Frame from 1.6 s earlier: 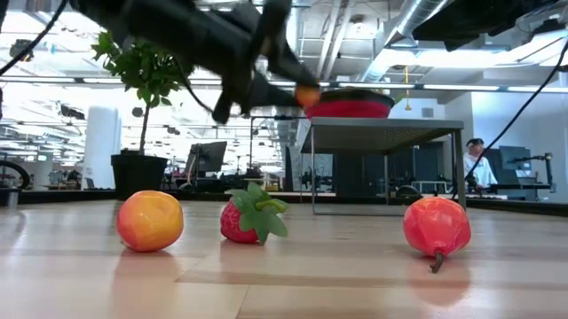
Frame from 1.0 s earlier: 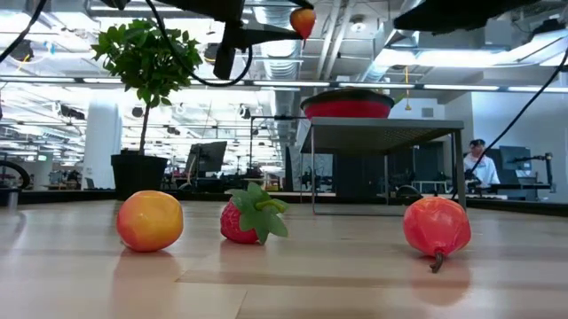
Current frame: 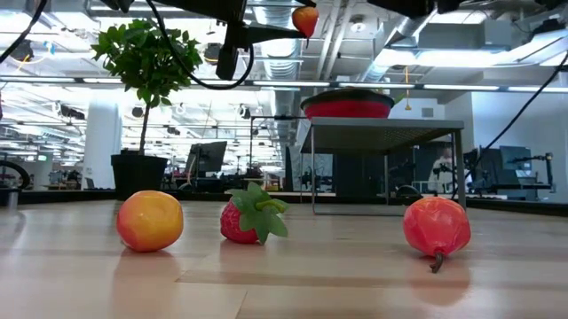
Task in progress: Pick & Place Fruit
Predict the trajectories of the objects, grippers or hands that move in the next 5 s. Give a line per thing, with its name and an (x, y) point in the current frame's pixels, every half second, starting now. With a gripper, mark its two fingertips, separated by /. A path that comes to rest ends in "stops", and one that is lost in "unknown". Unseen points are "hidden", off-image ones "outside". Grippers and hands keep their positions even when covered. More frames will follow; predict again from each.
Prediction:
red-orange pear: (305, 19) (306, 17) (306, 15) (306, 15) (306, 15) (311, 11) (325, 9) (351, 22) (364, 44) (362, 61) (355, 78)
robot's left gripper: (307, 32)/(314, 7) (308, 30)/(315, 5) (309, 28)/(315, 3) (309, 29)/(315, 3) (309, 29)/(315, 3) (310, 30)/outside (314, 8)/outside outside outside outside outside
robot's right gripper: outside outside outside/(295, 1) (289, 5)/(292, 10) (291, 8)/(293, 9) (292, 4)/(293, 6) (309, 8)/(310, 9) (342, 12)/(344, 13) (346, 56)/(350, 55) (350, 56)/(351, 57) (339, 84)/(341, 85)

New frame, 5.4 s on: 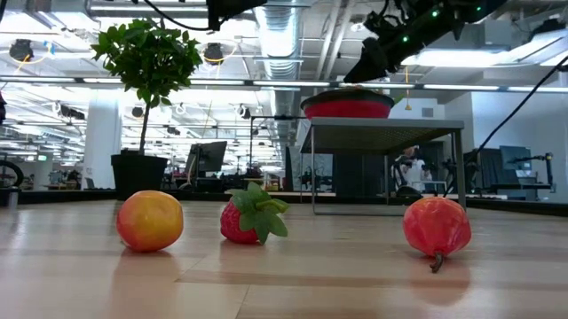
robot's left gripper: outside (268, 1)/outside (268, 1)/outside outside outside outside outside (291, 4)/outside (295, 47)/(302, 9) (278, 71)/(281, 34) (288, 34)/outside
robot's right gripper: (342, 80)/(348, 81) (355, 55)/(360, 57) (366, 43)/(367, 44) (366, 33)/(366, 33) outside outside outside outside outside outside outside

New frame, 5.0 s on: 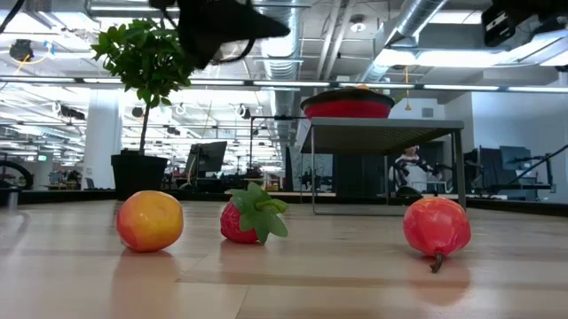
strawberry with green leaves: (251, 215) (251, 215) (251, 215) (251, 216) (250, 216) (250, 216) (250, 216) (250, 216) (252, 215) (269, 215) (281, 215)
yellow pear with red blush: (150, 221) (150, 221) (150, 221) (105, 222) (60, 224) (59, 224) (87, 224) (67, 224) (31, 223) (29, 222) (38, 223)
robot's left gripper: (288, 34)/outside (335, 56)/(349, 3) (290, 124)/(296, 96) (245, 178)/(242, 163) (253, 225)/(251, 220) (255, 225)/(253, 220) (255, 225)/(254, 219) (251, 229)/(249, 225) (250, 229)/(249, 227) (251, 227)/(251, 224) (255, 222)/(255, 218)

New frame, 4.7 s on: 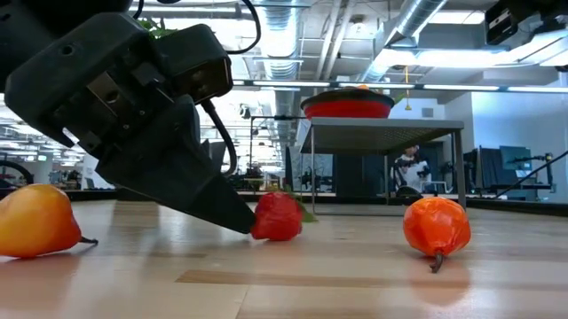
strawberry with green leaves: (280, 215) (281, 215) (282, 215) (283, 215) (283, 215) (283, 215) (282, 215) (284, 215) (294, 191) (309, 152) (322, 53)
yellow pear with red blush: (35, 222) (41, 223) (47, 224) (53, 224) (58, 224) (63, 225) (68, 225) (67, 225) (64, 225) (60, 225) (68, 225)
robot's left gripper: (252, 226)/(252, 222) (256, 221)/(257, 215) (266, 217)/(273, 205) (265, 225)/(275, 203) (269, 218)/(283, 196) (278, 207)/(286, 193) (307, 232)/(317, 232) (306, 236)/(313, 236) (306, 236)/(312, 236) (326, 173)/(336, 163) (336, 69)/(346, 50)

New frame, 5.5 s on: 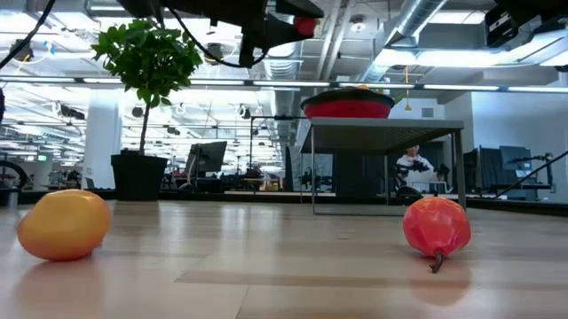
strawberry with green leaves: (306, 23) (296, 36) (318, 41) (319, 73) (318, 79) (317, 77) (317, 75) hidden hidden hidden hidden
robot's left gripper: (315, 33)/(323, 16) (302, 45)/(310, 33) (321, 44)/(330, 37) (321, 77)/(330, 71) (320, 82)/(328, 77) (321, 80)/(330, 74) (322, 80)/(330, 74) (332, 88)/(340, 83) (330, 88)/(343, 79) (318, 37)/(328, 25) (301, 18)/(308, 7)
robot's right gripper: outside (472, 3)/(472, 3) (472, 2)/(472, 2) (472, 2)/(471, 2) (469, 6)/(469, 6) stops

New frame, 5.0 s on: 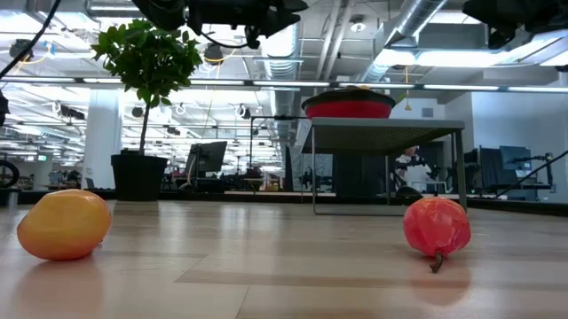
robot's left gripper: (301, 18)/(308, 7) (309, 8)/outside (321, 1)/outside outside outside outside outside outside outside outside outside

